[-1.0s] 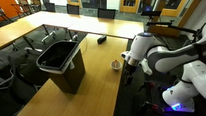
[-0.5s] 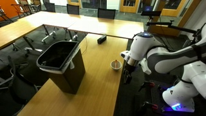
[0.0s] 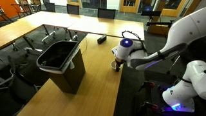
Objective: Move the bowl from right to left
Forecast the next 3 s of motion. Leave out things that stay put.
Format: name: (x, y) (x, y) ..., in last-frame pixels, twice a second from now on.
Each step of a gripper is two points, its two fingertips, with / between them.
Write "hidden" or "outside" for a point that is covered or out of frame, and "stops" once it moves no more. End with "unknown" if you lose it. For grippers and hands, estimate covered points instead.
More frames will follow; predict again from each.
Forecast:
gripper: (118, 62)/(117, 70) (115, 64)/(113, 72) (115, 66)/(113, 72) (116, 68)/(115, 70) (115, 70)/(114, 70) (110, 79)/(109, 80) (109, 88)/(109, 89)

